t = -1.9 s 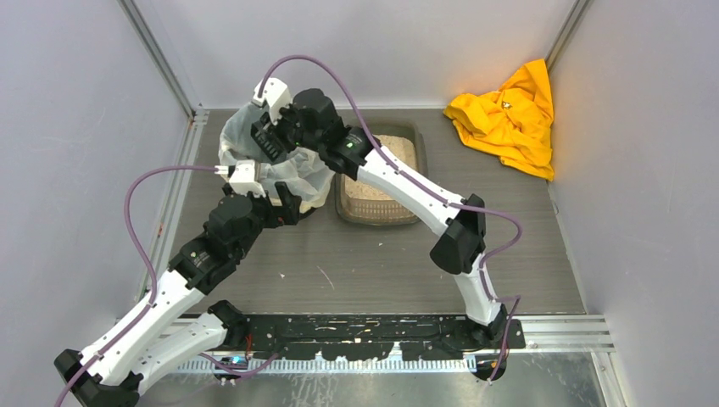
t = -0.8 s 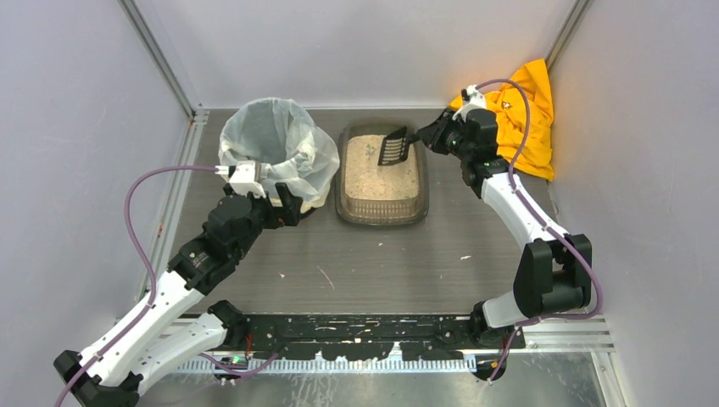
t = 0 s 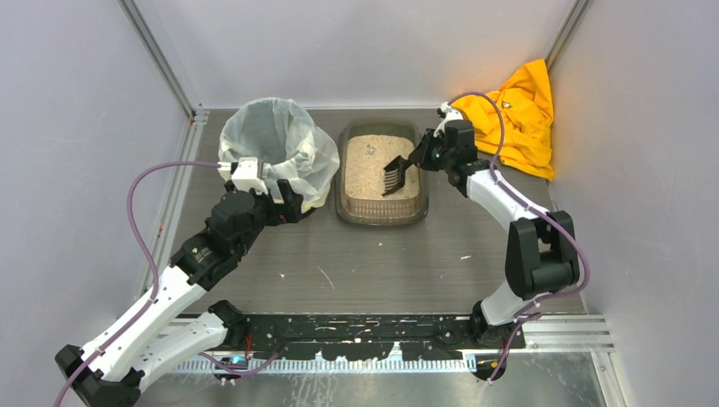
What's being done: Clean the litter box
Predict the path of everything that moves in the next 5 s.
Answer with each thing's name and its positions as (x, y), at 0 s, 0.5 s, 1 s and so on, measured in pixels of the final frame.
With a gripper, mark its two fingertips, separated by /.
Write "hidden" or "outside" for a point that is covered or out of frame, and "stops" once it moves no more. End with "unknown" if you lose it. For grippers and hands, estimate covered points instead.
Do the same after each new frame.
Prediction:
black slotted litter scoop: (401, 171) (392, 156) (401, 148) (398, 149) (404, 134) (407, 144) (386, 144) (381, 146) (376, 148) (386, 152) (405, 148)
robot's right gripper: (410, 157)/(414, 158) (405, 145)/(408, 147) (424, 132)/(426, 134) (412, 136)/(416, 137) (408, 120)/(413, 119) (408, 127)/(413, 126) (392, 128)/(396, 127) (395, 131)/(398, 131) (388, 141)/(391, 142) (403, 143)/(405, 145) (429, 140)/(430, 142)

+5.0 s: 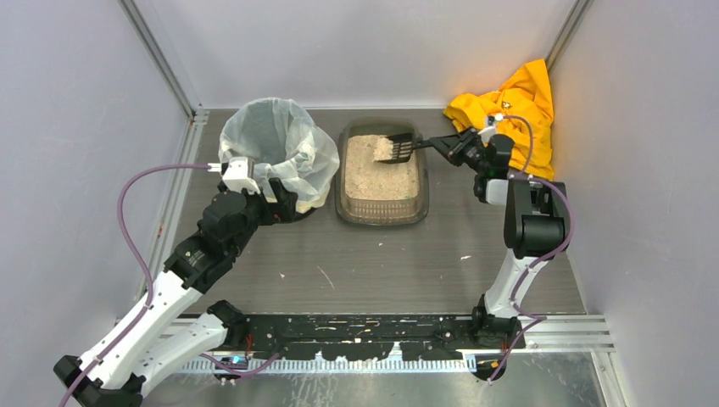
black slotted litter scoop: (406, 147) (403, 145) (400, 146) (397, 145) (397, 143) (397, 152) (388, 124) (378, 95) (327, 110) (292, 129) (299, 121)
small beige litter clump: (384, 148) (388, 146) (385, 147) (382, 146) (383, 142) (383, 150) (372, 125) (361, 98) hidden hidden hidden
robot's right gripper: (431, 140)/(432, 142) (433, 141)/(434, 142) (421, 145)/(422, 146) (425, 140)/(426, 142) (425, 139)/(426, 140) (424, 147)/(425, 148) (427, 134)/(428, 136) (415, 88)/(417, 90) (340, 78)/(342, 78) (288, 121)/(292, 118) (295, 117)/(300, 113)

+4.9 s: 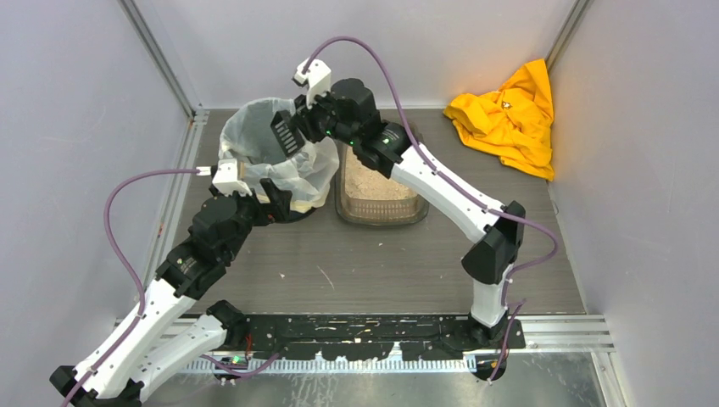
black slotted litter scoop: (291, 129) (346, 71) (386, 106) (393, 131) (390, 145) (389, 155) (384, 166) (379, 176) (381, 175) (389, 160) (394, 152)
robot's left gripper: (256, 193)/(289, 190) (259, 195)/(291, 192) (279, 185)/(310, 182) (266, 123)/(300, 117) (268, 82)/(302, 76) (275, 97)/(303, 94) (281, 87)/(308, 85) (281, 84)/(308, 83) (278, 86)/(305, 86) (281, 90)/(308, 90) (283, 92)/(310, 92)
robot's right gripper: (292, 119)/(297, 115) (367, 68)/(371, 67) (427, 109)/(431, 110) (413, 128)/(417, 129) (408, 137)/(412, 138) (418, 133)/(422, 134) (408, 148)/(412, 149) (393, 163)/(396, 164) (388, 163)/(391, 165) (416, 141)/(417, 144) (411, 133)/(414, 134)

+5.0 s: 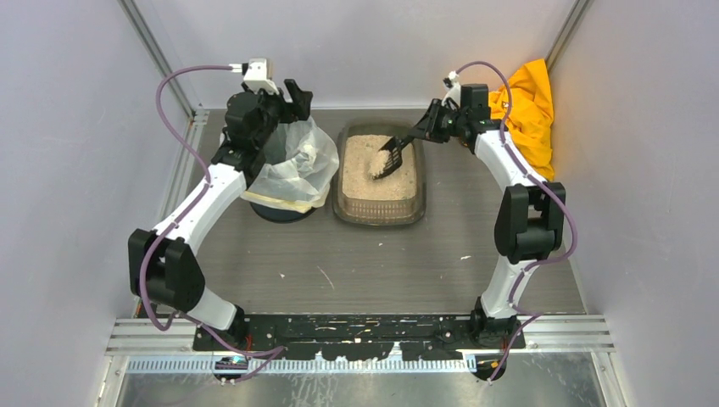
black slotted litter scoop: (394, 153) (410, 156) (404, 152) (401, 155) (399, 167) (395, 171) (389, 164) (393, 156) (400, 168) (401, 177) (391, 176)
robot's right gripper: (411, 134)/(414, 135) (414, 136)/(418, 136) (399, 133)/(403, 131) (391, 137)/(395, 135) (387, 152)/(391, 149) (388, 154)/(393, 152) (386, 145)/(391, 144) (391, 139)/(395, 139) (401, 144)/(406, 143) (403, 162)/(408, 162) (400, 161)/(403, 162)

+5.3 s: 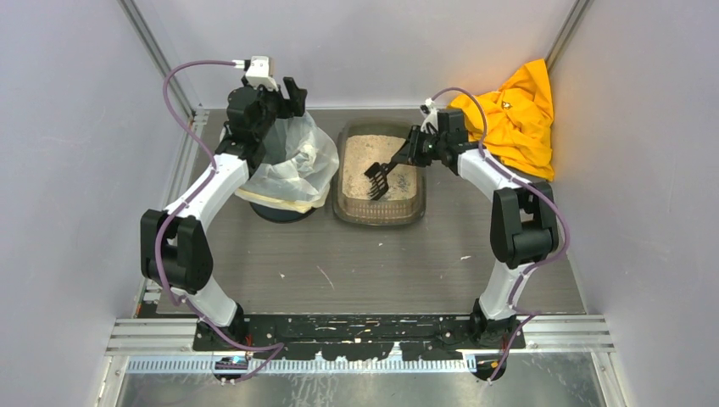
black slotted litter scoop: (383, 175) (377, 178) (373, 183) (368, 188) (363, 187) (362, 186) (367, 182) (375, 172) (382, 166) (381, 155) (381, 153)
gray litter box with sand: (380, 173) (379, 174) (376, 176) (372, 179) stops
robot's left gripper: (279, 88)/(305, 90) (278, 82)/(304, 84) (279, 79)/(305, 81) (281, 78)/(306, 80) (281, 77)/(306, 78) (281, 76)/(306, 78) (280, 75)/(305, 76) (277, 70)/(302, 71) stops
robot's right gripper: (392, 161)/(395, 161) (387, 167)/(390, 168) (384, 182)/(386, 183) (381, 184)/(383, 185) (375, 180)/(376, 182) (378, 179)/(380, 181) (387, 172)/(389, 174) (398, 164)/(399, 166) (410, 160)/(411, 162) (408, 153)/(408, 155) (410, 148)/(409, 150)

